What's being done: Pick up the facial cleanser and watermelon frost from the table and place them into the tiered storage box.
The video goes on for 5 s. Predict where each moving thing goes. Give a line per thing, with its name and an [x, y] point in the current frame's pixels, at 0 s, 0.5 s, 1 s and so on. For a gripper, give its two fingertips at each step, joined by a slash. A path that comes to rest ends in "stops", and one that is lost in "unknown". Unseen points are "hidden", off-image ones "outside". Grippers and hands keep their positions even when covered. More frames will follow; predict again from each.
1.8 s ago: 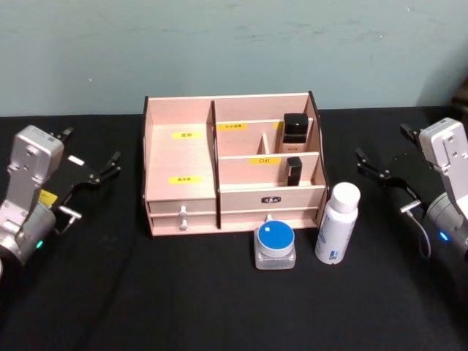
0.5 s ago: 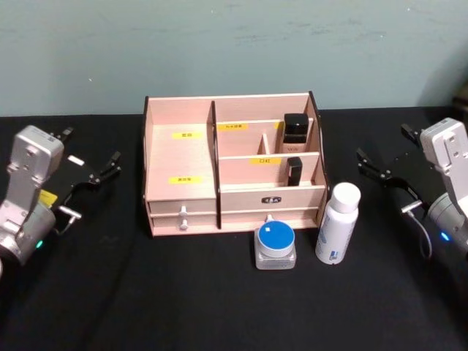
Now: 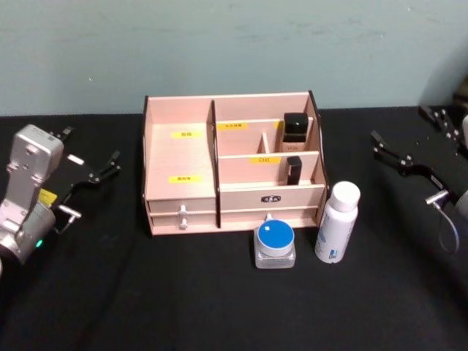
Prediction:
robot's right gripper: [376, 138]/[422, 113] [379, 163]/[426, 131] [371, 210]/[416, 176] [362, 232]/[403, 201] [353, 242]/[392, 212] [341, 240]/[377, 211] [329, 233]/[363, 205] [321, 229]/[355, 202] [317, 230]/[351, 201] [320, 226]/[348, 203] [324, 223]/[344, 206]

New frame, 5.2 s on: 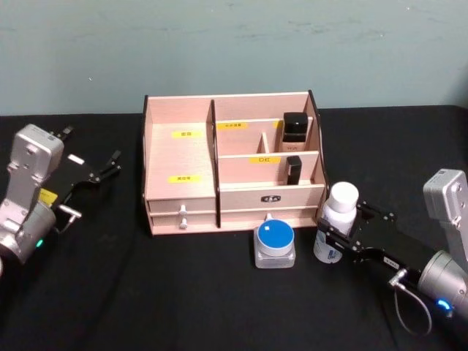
white bottle: [336, 222] [303, 176] [270, 129] [253, 108] [250, 112] [248, 120] [247, 128] stops
robot's right gripper: [323, 223]/[344, 206] [307, 194]/[328, 174] [259, 134]/[280, 114] [240, 102]/[261, 85] [238, 105]/[259, 89] [231, 121]/[251, 105] [233, 128]/[252, 112] [229, 131]/[257, 109] [231, 114]/[265, 85] [259, 110]/[296, 76] [292, 164]/[330, 127]

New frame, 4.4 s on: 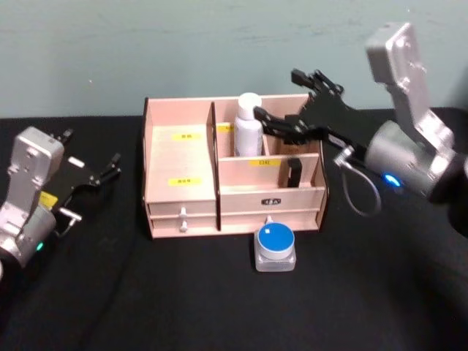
robot's right gripper: [253, 106]/[289, 72] [287, 152]/[325, 115] [299, 215]/[336, 181] [286, 246]/[322, 217] [276, 251]/[312, 223] [266, 254]/[301, 225] [261, 252]/[296, 223] [256, 251]/[290, 223] stops

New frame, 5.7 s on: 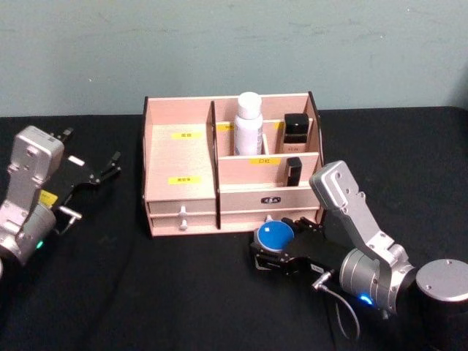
clear jar with blue lid: [275, 246] [273, 246] [258, 230] [212, 181] [195, 166] [183, 154] [186, 151] [185, 155] stops
robot's right gripper: [256, 248]/[287, 223] [259, 246]/[283, 225] [246, 233]/[271, 211] [200, 184]/[225, 159] [171, 163]/[195, 139] [167, 153]/[191, 130] [172, 150]/[196, 129] [168, 154]/[200, 125] [169, 147]/[202, 116] [211, 155]/[247, 121] [305, 155]/[348, 131]

